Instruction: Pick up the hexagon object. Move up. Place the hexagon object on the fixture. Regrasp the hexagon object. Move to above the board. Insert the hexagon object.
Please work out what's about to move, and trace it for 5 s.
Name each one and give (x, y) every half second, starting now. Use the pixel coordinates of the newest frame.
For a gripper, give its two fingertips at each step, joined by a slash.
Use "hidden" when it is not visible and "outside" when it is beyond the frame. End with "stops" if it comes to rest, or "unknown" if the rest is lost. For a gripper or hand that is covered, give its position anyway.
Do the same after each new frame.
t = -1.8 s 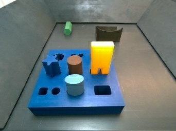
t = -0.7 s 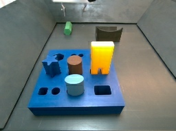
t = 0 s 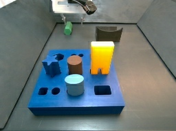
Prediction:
green hexagonal peg: (68, 28) (68, 28) (68, 28) (68, 28) (68, 28) (68, 22) (67, 16) (67, 10) (66, 4) (67, 0) (75, 1)
gripper: (81, 25)/(67, 25) (77, 28)/(64, 27) (73, 29)/(65, 29) (72, 29)/(66, 29) (72, 29)/(66, 28) (72, 23)/(66, 23) (72, 17)/(65, 17) (71, 10)/(65, 10) (70, 2)/(63, 2) outside outside/(75, 0)

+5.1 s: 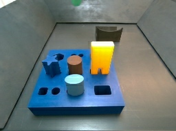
green hexagonal peg: (77, 1) (86, 3) (94, 3) (101, 0) (106, 0) (110, 4) (110, 15) (109, 25) (109, 29) stops
gripper: (84, 0)/(77, 1) (93, 2)/(85, 3) (100, 2)/(91, 3) (105, 1)/(97, 2) (110, 2)/(102, 2) (114, 7)/(106, 7) (112, 22)/(105, 22) (115, 31)/(102, 31) (118, 24)/(102, 24) (121, 12)/(104, 12) (124, 4)/(105, 3)

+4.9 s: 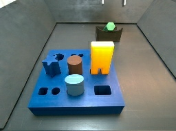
gripper: (123, 7)/(105, 6) (127, 1)/(106, 0) (126, 1)/outside (125, 0)/outside outside outside outside (120, 3)/(102, 2) (117, 16)/(100, 16) (116, 26)/(100, 26) (116, 29)/(100, 29)

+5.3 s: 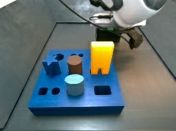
green hexagonal peg: (109, 29) (112, 17) (114, 4) hidden hidden hidden hidden hidden hidden hidden (62, 18)
gripper: (112, 29)/(105, 29) (116, 18)/(108, 18) (120, 3)/(111, 4) outside outside outside outside outside outside outside (68, 13)/(56, 12)

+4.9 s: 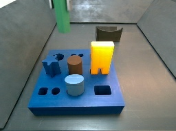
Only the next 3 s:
green hexagonal peg: (62, 14) (62, 32) (61, 39) (54, 41) (52, 44) (55, 44) (57, 47)
gripper: (70, 9)/(57, 8) (69, 30)/(57, 29) (68, 38)/(58, 36) (59, 39)/(48, 38) (58, 43)/(47, 41) (60, 43)/(49, 41) (63, 46)/(53, 44)

